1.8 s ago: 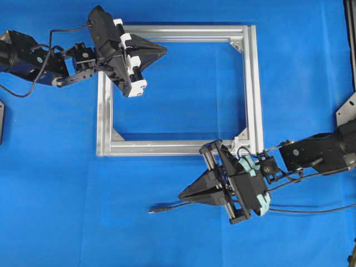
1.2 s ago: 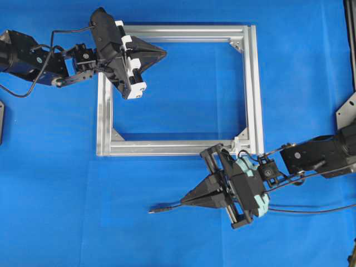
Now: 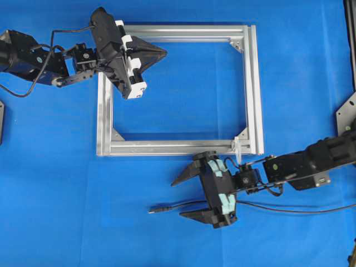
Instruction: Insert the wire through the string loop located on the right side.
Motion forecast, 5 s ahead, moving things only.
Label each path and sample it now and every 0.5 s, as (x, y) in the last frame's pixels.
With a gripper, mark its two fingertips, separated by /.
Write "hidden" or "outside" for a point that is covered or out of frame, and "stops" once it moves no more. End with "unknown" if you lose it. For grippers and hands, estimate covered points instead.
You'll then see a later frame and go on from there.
black wire with plug: (253, 205) (253, 205) (253, 202) (253, 199) (253, 199) (253, 199) (253, 199) (254, 198) (268, 187) (291, 172) (302, 160)
robot's right gripper: (179, 219)/(171, 183) (176, 207)/(173, 190) (174, 200)/(174, 199) (176, 202)/(176, 201) (177, 202)/(176, 201) (177, 202)/(176, 201) (177, 202)/(176, 201) (177, 202)/(176, 201) (203, 193)/(203, 192) (256, 174)/(256, 173) (282, 167)/(282, 166)

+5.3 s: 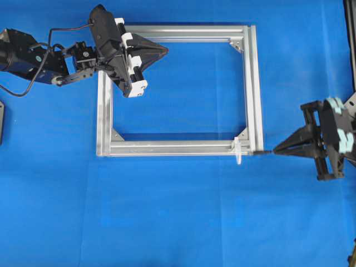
black wire with plug: (301, 151) (301, 146) (301, 146) (301, 146) (301, 146) (301, 146) (293, 150) (286, 152) stops
robot's left gripper: (162, 54)/(163, 57) (162, 54)/(163, 57) (162, 54)/(163, 57) (162, 54)/(163, 57) (162, 54)/(163, 56) (162, 54)/(163, 57) (162, 54)/(163, 57) (162, 54)/(163, 56) (168, 80)/(168, 83) (166, 150)/(166, 153) (187, 152)/(187, 155)
robot's right gripper: (277, 154)/(277, 153) (275, 145)/(275, 144) (275, 145)/(275, 144) (275, 145)/(275, 145) (275, 145)/(275, 145) (275, 146)/(275, 145) (256, 149)/(256, 148) (242, 151)/(242, 150) stops

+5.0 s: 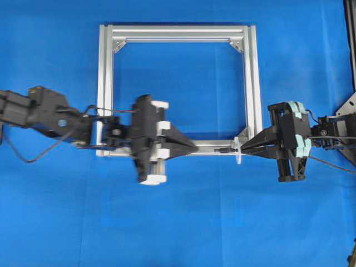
black wire with plug: (286, 152) (286, 152) (286, 152) (286, 152) (286, 152) (286, 152) (286, 152) (286, 152) (286, 152) (286, 151) (269, 154)
robot's left gripper: (189, 152)/(189, 155) (227, 147)/(227, 150) (227, 134)/(227, 166) (223, 137)/(223, 171) (223, 138)/(222, 172) (223, 139)/(222, 172) (223, 138)/(222, 172) (224, 152)/(224, 158) (225, 152)/(225, 158) (225, 153)/(224, 158) (204, 151)/(204, 156)
robot's right gripper: (242, 151)/(242, 150) (242, 151)/(242, 150) (242, 151)/(242, 150) (242, 151)/(242, 150) (242, 151)/(242, 150) (242, 151)/(242, 150) (242, 151)/(242, 150) (242, 151)/(242, 150) (242, 151)/(242, 150) (244, 166)/(241, 135) (244, 169)/(241, 132)

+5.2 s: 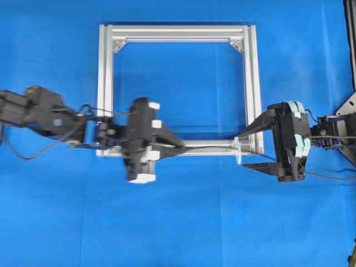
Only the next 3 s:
black wire with plug: (261, 155) (241, 154) (221, 153) (217, 152) stops
robot's left gripper: (180, 150)/(180, 155) (114, 143)/(113, 149) (82, 142)/(81, 147) (82, 141)/(81, 148) (84, 131)/(79, 159) (96, 130)/(90, 160) (100, 119)/(96, 150)
robot's right gripper: (243, 169)/(241, 132) (243, 169)/(240, 132) (243, 169)/(240, 132) (243, 169)/(240, 132) (243, 169)/(240, 132) (242, 163)/(239, 124) (246, 158)/(243, 118)

